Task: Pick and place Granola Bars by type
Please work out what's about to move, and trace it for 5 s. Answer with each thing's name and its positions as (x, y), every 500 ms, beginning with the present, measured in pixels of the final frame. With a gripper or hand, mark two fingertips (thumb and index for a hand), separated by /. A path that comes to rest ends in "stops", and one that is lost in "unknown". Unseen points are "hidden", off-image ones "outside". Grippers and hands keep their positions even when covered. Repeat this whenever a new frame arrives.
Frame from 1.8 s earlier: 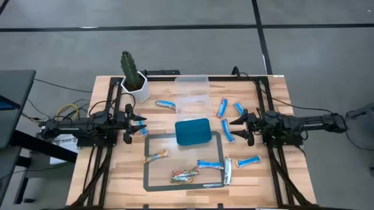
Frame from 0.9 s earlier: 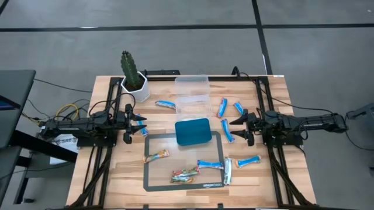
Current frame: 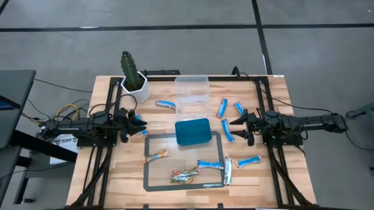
blue granola bar: (141, 125) (141, 125) (141, 125) (141, 125) (141, 125) (142, 125) (142, 125) (143, 125) (144, 124) (146, 118) (152, 109)
robot's left gripper: (147, 124)/(146, 128) (147, 123)/(147, 125) (148, 120)/(150, 123) (140, 123)/(143, 126) (139, 124)/(145, 127) (135, 121)/(143, 123) (138, 124)/(146, 125) (140, 124)/(146, 125) (142, 124)/(145, 125) (145, 119)/(147, 119) (151, 104)/(153, 105)

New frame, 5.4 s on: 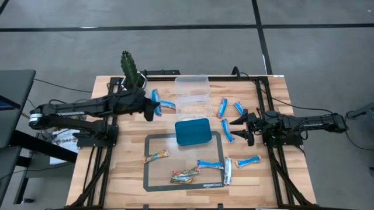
blue granola bar: (156, 103) (179, 100) (191, 97) hidden hidden hidden (192, 109) stops
robot's left gripper: (159, 101)/(160, 103) (182, 98)/(183, 100) (191, 98)/(192, 101) (189, 103)/(189, 105) (188, 101)/(189, 106) (181, 96)/(184, 101) (163, 96)/(165, 101) (162, 99)/(163, 105) (168, 99)/(169, 105) (169, 102)/(169, 108) (168, 104)/(168, 107)

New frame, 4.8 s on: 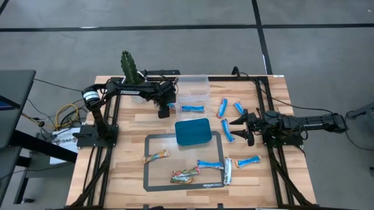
blue and silver granola bar: (165, 104) (163, 97) (161, 89) (166, 80) (183, 72) (190, 85) (197, 96) stops
human hand: outside outside outside outside (164, 209)/(172, 204) (175, 209)/(190, 202) (173, 209)/(188, 203) outside outside outside outside
robot's left gripper: (168, 103)/(169, 108) (168, 105)/(168, 105) (166, 95)/(166, 95) (169, 80)/(169, 80) (186, 73)/(186, 73) (193, 84)/(193, 85) (191, 84)/(192, 87) (184, 82)/(186, 85) (160, 113)/(161, 115) (147, 133)/(148, 135) (145, 144)/(145, 146)

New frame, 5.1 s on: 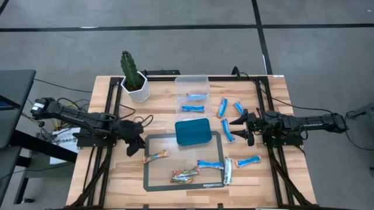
orange granola bar: (157, 156) (157, 156) (157, 156) (157, 156) (157, 156) (157, 156) (159, 150) (165, 147) stops
robot's left gripper: (146, 144)/(146, 147) (153, 145)/(154, 148) (156, 154)/(157, 159) (153, 149)/(155, 156) (156, 149)/(157, 156) (157, 155)/(157, 156) (162, 145)/(163, 146) (171, 129)/(172, 131) (159, 142)/(160, 146) (162, 143)/(166, 150) (164, 147)/(165, 150)

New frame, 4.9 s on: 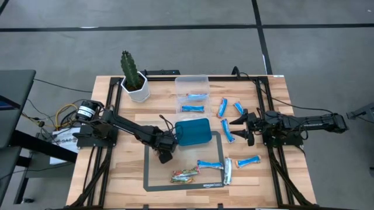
orange granola bar: (165, 149) (165, 144) (172, 133) (186, 128) (193, 135) stops
robot's left gripper: (163, 145)/(165, 150) (165, 146)/(166, 147) (169, 132)/(170, 133) (188, 128)/(189, 130) (191, 131)/(192, 134) (188, 131)/(190, 137) (179, 152)/(180, 158) (174, 172)/(173, 179) (179, 172)/(178, 178) (185, 167)/(184, 174) (185, 168)/(185, 174)

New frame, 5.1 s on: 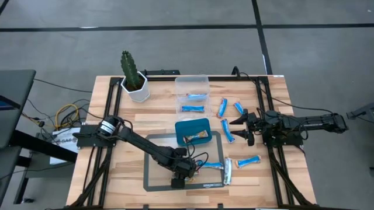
green and pink granola bar: (186, 173) (187, 148) (188, 124) (189, 99) (188, 87) (188, 75) (188, 81) (188, 87) (188, 90) stops
robot's left gripper: (185, 169)/(185, 174) (185, 172)/(185, 173) (190, 156)/(190, 157) (191, 100)/(191, 100) (184, 72)/(184, 72) (186, 78)/(186, 78) (186, 79)/(187, 81) (186, 78)/(188, 82) (180, 94)/(182, 99) (167, 137)/(167, 142) (165, 156)/(164, 162)

